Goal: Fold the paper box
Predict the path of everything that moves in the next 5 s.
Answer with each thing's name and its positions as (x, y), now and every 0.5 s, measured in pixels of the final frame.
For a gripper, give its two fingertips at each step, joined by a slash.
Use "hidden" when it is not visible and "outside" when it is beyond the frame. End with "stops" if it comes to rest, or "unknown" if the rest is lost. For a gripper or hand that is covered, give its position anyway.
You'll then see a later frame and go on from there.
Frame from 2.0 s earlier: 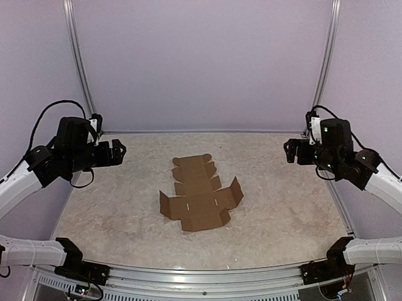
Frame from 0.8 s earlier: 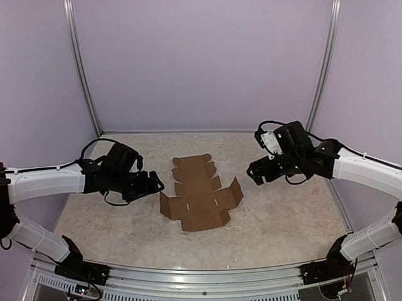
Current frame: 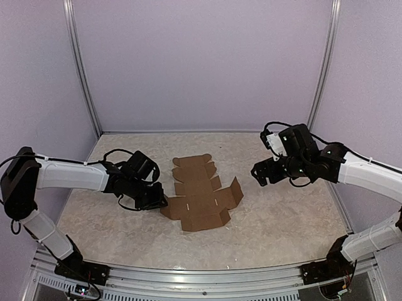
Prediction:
brown cardboard box blank: (200, 195) (210, 189) (219, 200) (220, 212) (220, 214) (219, 215) (219, 215) (219, 215) (219, 215) (219, 215) (210, 214)
robot's left gripper: (164, 205)/(167, 204) (173, 185)/(174, 185) (186, 179)/(187, 179) (195, 185)/(195, 186) (183, 168)/(188, 180) (138, 144)/(150, 150) (105, 158)/(123, 159) (101, 167)/(122, 166) (102, 166)/(123, 166) (105, 167)/(125, 166) (106, 166)/(127, 166)
robot's right gripper: (252, 173)/(274, 163) (255, 169)/(276, 159) (256, 179)/(273, 162) (259, 192)/(270, 167) (254, 197)/(265, 170) (225, 182)/(235, 156) (197, 180)/(203, 159) (190, 190)/(193, 171) (186, 194)/(189, 178) (188, 192)/(189, 184) (190, 183)/(190, 182)

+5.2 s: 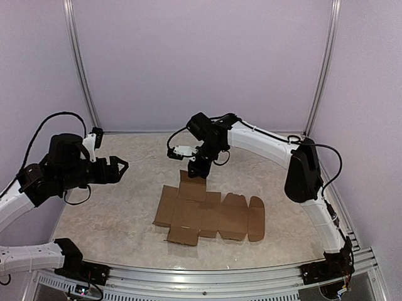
brown cardboard box blank: (207, 213) (202, 210) (199, 208) (196, 206) (193, 203) (192, 204) (195, 209) (198, 217) (201, 224) (203, 227) (202, 227)
robot's left gripper: (106, 165)/(127, 165) (112, 164)/(133, 163) (123, 159)/(143, 158) (143, 158)/(159, 157) (157, 162)/(168, 161) (164, 168)/(168, 168) (174, 169)/(175, 169) (183, 176)/(183, 176) (192, 180)/(192, 181) (193, 185)/(194, 186) (193, 186)/(193, 187)
robot's right gripper: (192, 176)/(192, 176) (203, 171)/(203, 171) (227, 168)/(227, 168) (228, 178)/(228, 178) (227, 178)/(227, 178) (227, 179)/(227, 179) (226, 183)/(231, 182) (232, 179)/(250, 167) (225, 180)/(237, 165) (217, 188)/(224, 177) (217, 189)/(220, 183)

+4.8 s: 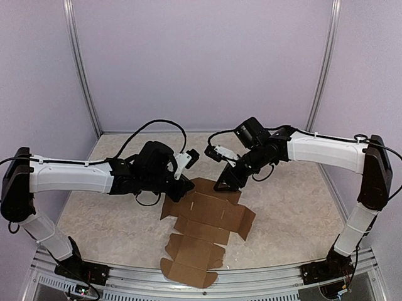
brown cardboard box blank: (203, 227) (201, 227) (200, 226) (202, 223) (201, 216) (198, 213) (198, 216) (197, 216) (198, 219) (200, 222) (200, 222)
robot's left gripper: (193, 186)/(193, 186) (192, 186)/(192, 187) (190, 184)/(194, 186) (177, 171)/(188, 177) (163, 180)/(172, 182) (164, 198)/(166, 198) (171, 199)/(171, 199) (176, 206)/(176, 206) (187, 207)/(187, 207) (191, 215)/(192, 215) (189, 211)/(189, 212)
robot's right gripper: (216, 188)/(220, 181) (218, 190)/(220, 187) (219, 188)/(219, 188) (221, 187)/(221, 187) (219, 178)/(219, 178) (218, 180)/(218, 180) (218, 186)/(218, 185) (218, 186)/(218, 186) (218, 188)/(218, 188) stops

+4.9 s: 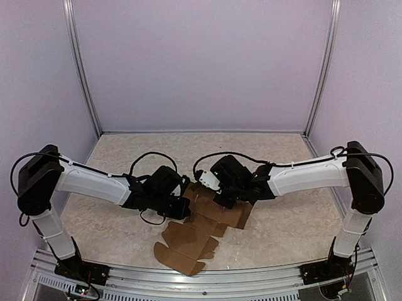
brown cardboard box blank: (200, 223) (200, 221) (199, 217) (198, 215) (199, 218) (200, 219) (201, 220) (201, 222) (201, 225) stops
robot's left gripper: (189, 213)/(190, 213) (172, 181)/(172, 181) (147, 168)/(148, 168) (153, 175)/(153, 175) (165, 192)/(168, 192) (167, 198)/(172, 198) (170, 205)/(176, 206) (173, 207)/(183, 210) (176, 208)/(186, 212) (173, 210)/(184, 214) (175, 207)/(186, 212)
robot's right gripper: (218, 190)/(218, 190) (218, 189)/(218, 189) (208, 183)/(208, 183) (207, 185)/(207, 185) (207, 188)/(207, 187) (207, 189)/(207, 189) (207, 190)/(207, 190) (208, 194)/(208, 194) (207, 196)/(207, 196) (207, 201)/(207, 200) (206, 203)/(206, 203)

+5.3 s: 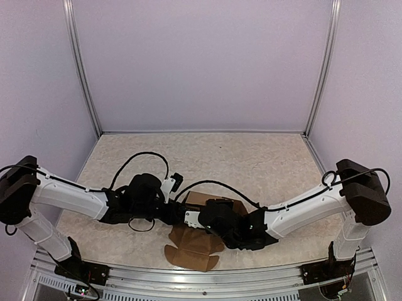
brown cardboard box blank: (202, 228) (201, 226) (200, 225) (202, 219) (203, 213) (204, 215) (205, 217) (206, 218) (207, 219) (208, 218) (206, 215)
robot's left gripper: (181, 207)/(191, 211) (183, 205)/(191, 208) (188, 204)/(191, 205) (192, 198)/(192, 198) (192, 190)/(193, 190) (196, 194)/(196, 194) (199, 195)/(200, 196) (202, 195)/(204, 197) (197, 194)/(204, 200) (204, 192)/(211, 197) (208, 194)/(209, 194)
robot's right gripper: (208, 204)/(208, 204) (210, 204)/(210, 204) (210, 206)/(210, 204) (201, 215)/(211, 195) (208, 187)/(224, 169) (217, 173)/(220, 172) (207, 180)/(207, 180) stops

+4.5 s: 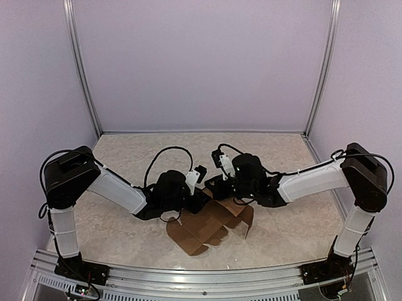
brown cardboard box blank: (208, 218) (206, 215) (204, 213) (203, 212) (202, 211) (203, 211) (203, 209) (203, 207) (203, 207) (203, 209) (203, 211)
robot's left gripper: (204, 192)/(211, 197) (208, 194)/(209, 194) (202, 190)/(203, 190) (199, 191)/(200, 191) (194, 187)/(201, 190) (197, 189)/(199, 190) (197, 190)/(198, 190) (193, 188)/(193, 188) (191, 186)/(192, 186) (190, 188)/(191, 188) (192, 191)/(193, 191)
robot's right gripper: (206, 184)/(206, 184) (205, 182)/(205, 182) (206, 182)/(206, 182) (209, 184)/(209, 184) (209, 184)/(209, 184) (209, 184)/(209, 184) (209, 184)/(209, 184) (219, 181)/(222, 180) (219, 184)/(229, 182) (214, 185)/(227, 186) (210, 178)/(219, 181)

